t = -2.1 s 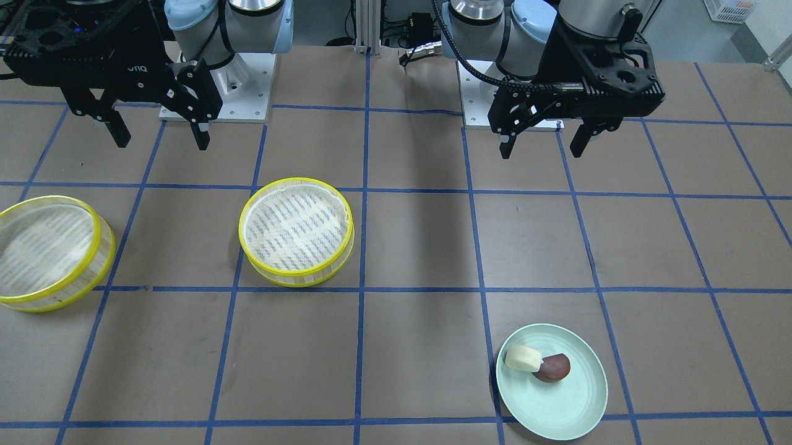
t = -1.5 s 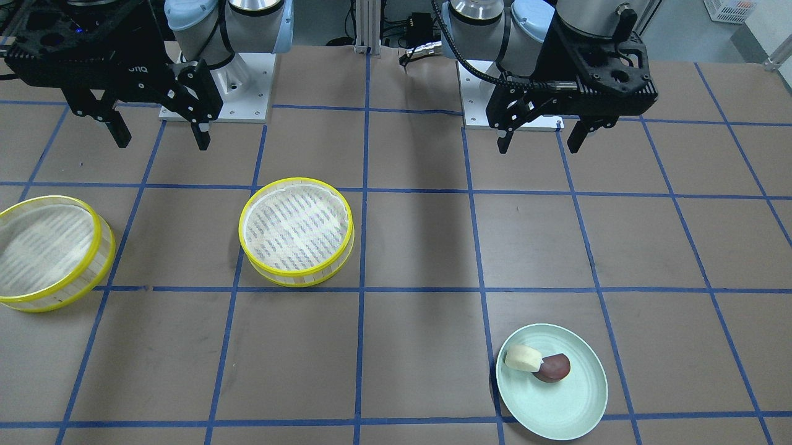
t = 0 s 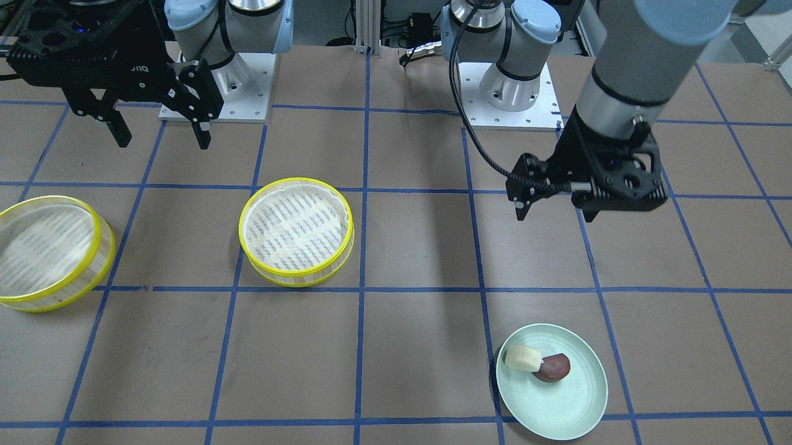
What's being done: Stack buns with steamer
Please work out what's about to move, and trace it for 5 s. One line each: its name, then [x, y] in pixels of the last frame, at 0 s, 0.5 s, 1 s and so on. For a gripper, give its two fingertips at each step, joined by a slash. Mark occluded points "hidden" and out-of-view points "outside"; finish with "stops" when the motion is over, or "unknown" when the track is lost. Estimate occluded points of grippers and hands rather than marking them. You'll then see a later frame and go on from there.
white bun: [523, 358] [523, 358] [523, 358] [523, 358] [523, 358] [523, 358] [492, 326] [459, 293] [427, 260] [370, 241] [310, 224]
yellow-rimmed steamer tray: [51, 252] [51, 252] [51, 252] [51, 252] [51, 252] [51, 252] [44, 245] [36, 239] [29, 232] [39, 226] [52, 221]
robot's left gripper: [582, 217]/[520, 215] [568, 303]/[514, 302] [547, 333]/[498, 332] [541, 343]/[494, 343] [539, 351]/[495, 351] [524, 354]/[509, 353] [525, 352]/[519, 351] [517, 318]/[511, 318] [435, 254]/[431, 254] [339, 217]/[335, 217] [311, 216]/[304, 216]
robot's right gripper: [204, 144]/[131, 143] [201, 147]/[129, 146] [104, 187]/[27, 191] outside outside [8, 261]/outside [4, 262]/outside outside outside outside outside

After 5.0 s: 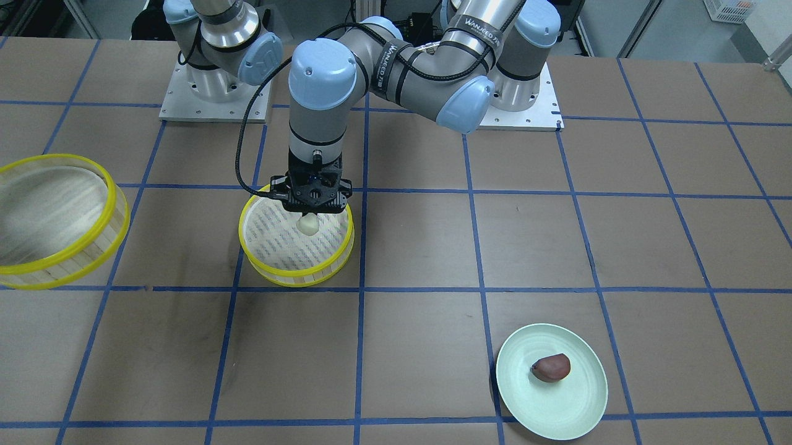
white bun: [308, 224] [320, 224] [328, 225] hidden hidden hidden hidden hidden hidden hidden hidden
brown bun: [552, 367] [552, 367] [552, 367] [552, 367] [552, 367] [552, 367] [552, 367] [554, 364] [556, 360] [559, 356] [548, 323]
yellow-rimmed steamer tray: [52, 221] [79, 228] [124, 230] [203, 223] [283, 215] [295, 215] stops
robot's left gripper: [311, 216]/[304, 216] [322, 212]/[284, 211] [371, 229]/[318, 223] [489, 270]/[437, 266] [544, 315]/[495, 311] [580, 356]/[532, 353] [567, 360]/[522, 357] [550, 359]/[533, 358] [550, 357]/[546, 357] [559, 344]/[555, 343] [558, 314]/[554, 313]
robot's right gripper: outside [3, 229]/outside [86, 228]/[81, 228] [208, 212]/[204, 211] [240, 208]/[236, 209] [232, 213]/[228, 213] [231, 214]/[227, 214] [234, 215]/[230, 215] [236, 213]/[232, 213] [236, 212]/[232, 212] [247, 210]/[203, 214]

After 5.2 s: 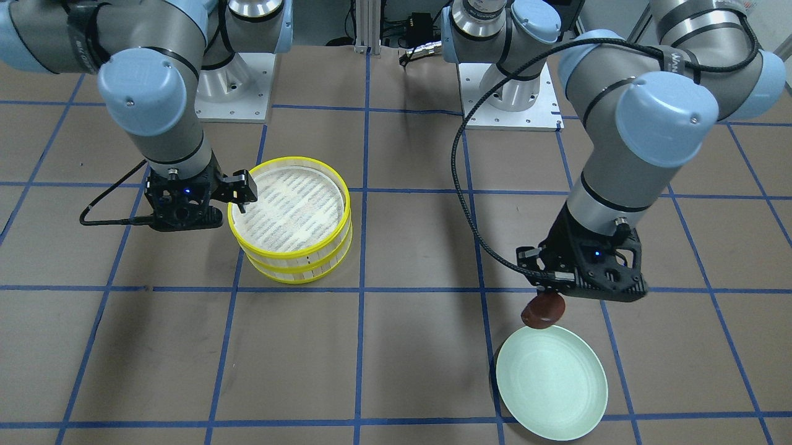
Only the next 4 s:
brown bun: [543, 310] [432, 250] [347, 206] [316, 197] [316, 195] [328, 195] stops
robot's left gripper: [546, 299]/[542, 299] [449, 232]/[445, 232] [348, 194]/[345, 194] [307, 181]/[303, 181] [320, 177]/[286, 177] [364, 194]/[316, 193] [476, 203]/[418, 201] [547, 178]/[486, 178] [571, 175]/[509, 176]
robot's right gripper: [244, 207]/[191, 212] [219, 168]/[154, 173] [208, 124]/[137, 127] [206, 114]/[135, 113] stops

